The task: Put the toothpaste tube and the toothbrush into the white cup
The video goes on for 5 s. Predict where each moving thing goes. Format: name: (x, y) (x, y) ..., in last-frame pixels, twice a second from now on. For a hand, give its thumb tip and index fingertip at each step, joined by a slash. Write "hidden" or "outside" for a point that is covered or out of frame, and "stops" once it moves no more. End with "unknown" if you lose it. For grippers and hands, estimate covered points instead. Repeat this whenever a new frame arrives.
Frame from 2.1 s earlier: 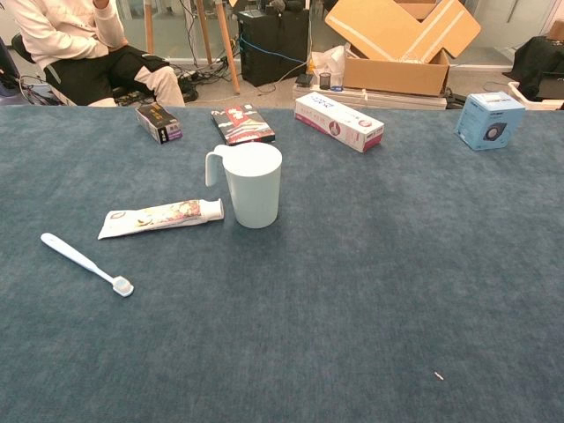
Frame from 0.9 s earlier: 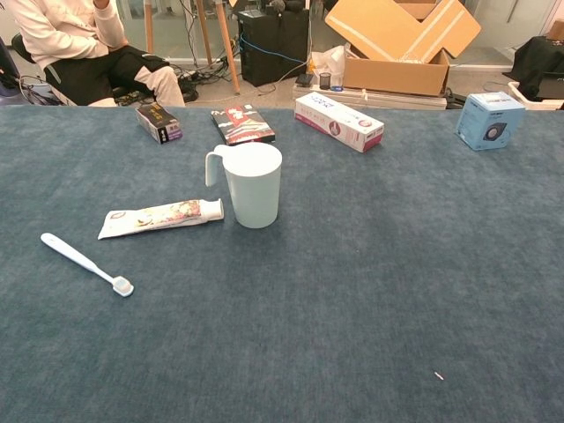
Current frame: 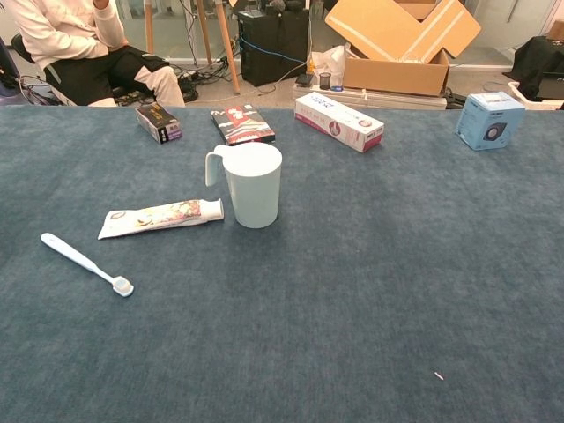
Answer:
five-fingered robot hand: outside (60, 195)/(86, 123) (109, 211)/(130, 152) (145, 220)/(159, 173) (169, 222)/(177, 184) (178, 225)/(179, 195) (179, 225)/(172, 203) (182, 226)/(171, 204) (182, 226)/(173, 203) (181, 226)/(174, 203) (178, 223)/(169, 202)

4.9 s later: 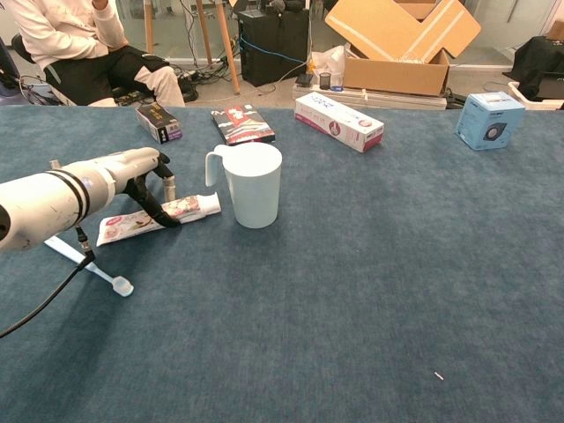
white toothpaste tube: (159, 217) (154, 215) (134, 186) (117, 160) (109, 123) (115, 75) (153, 50) (196, 54) (223, 56) (241, 74) (244, 91)
five-fingered robot hand: (179, 223)/(170, 203) (173, 221)/(164, 200) (146, 193)/(138, 169) (126, 171)/(114, 145) (121, 137)/(106, 111) (128, 92)/(110, 65) (165, 62)/(146, 36) (208, 67)/(190, 39) (237, 69)/(217, 40) (253, 87)/(235, 59) (255, 103)/(238, 75)

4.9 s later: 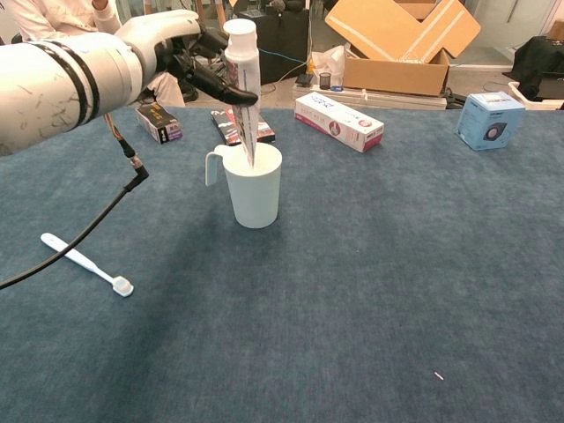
white toothpaste tube: (245, 86) (241, 108) (245, 128) (246, 141) (246, 151) (246, 156) (243, 156) (240, 153) stops
five-fingered robot hand: (256, 99)/(239, 71) (251, 118)/(235, 92) (256, 138)/(240, 113) (256, 151)/(240, 125) (256, 161)/(241, 135) (256, 165)/(241, 139) (255, 166)/(238, 136) (249, 158)/(235, 126) (243, 150)/(232, 120) (235, 143)/(229, 112) (222, 136)/(222, 104)

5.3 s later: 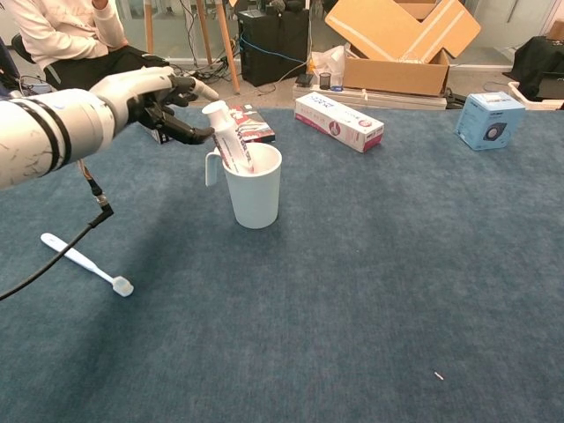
five-fingered robot hand: (213, 131)/(217, 98) (154, 141)/(157, 68) (64, 165)/(85, 79) (26, 216)/(69, 121) (18, 247)/(60, 157) (33, 259)/(70, 178) (28, 260)/(59, 204) (45, 262)/(75, 206) (63, 264)/(96, 192) (74, 267)/(106, 189) (81, 271)/(112, 193)

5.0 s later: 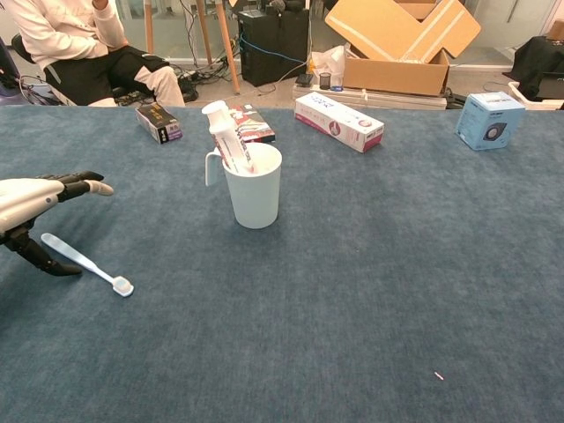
five-fingered robot hand: (81, 271)/(112, 193) (88, 269)/(115, 191) (94, 269)/(119, 192) (100, 266)/(122, 189) (102, 262)/(121, 191) (98, 265)/(109, 219) (97, 266)/(93, 238) (101, 263)/(96, 242) (101, 259)/(95, 244) (100, 261)/(92, 247) (100, 260)/(90, 248)

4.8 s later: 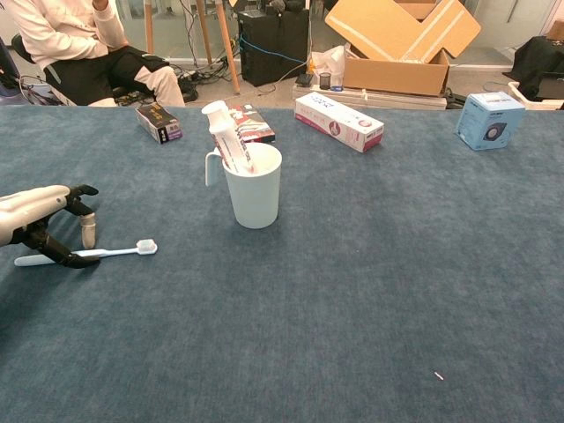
light blue toothbrush: (86, 255) (86, 255) (85, 256) (75, 252) (56, 236) (46, 187) (77, 127) (153, 79) (219, 64) (258, 56) (282, 72)
five-fingered robot hand: (100, 260)/(90, 248) (100, 261)/(90, 249) (98, 261)/(88, 250) (90, 256)/(79, 246) (71, 239)/(59, 230) (59, 193)/(46, 184) (90, 134)/(75, 123) (164, 85)/(149, 74) (230, 68)/(215, 58) (273, 56)/(256, 48) (293, 77)/(276, 70)

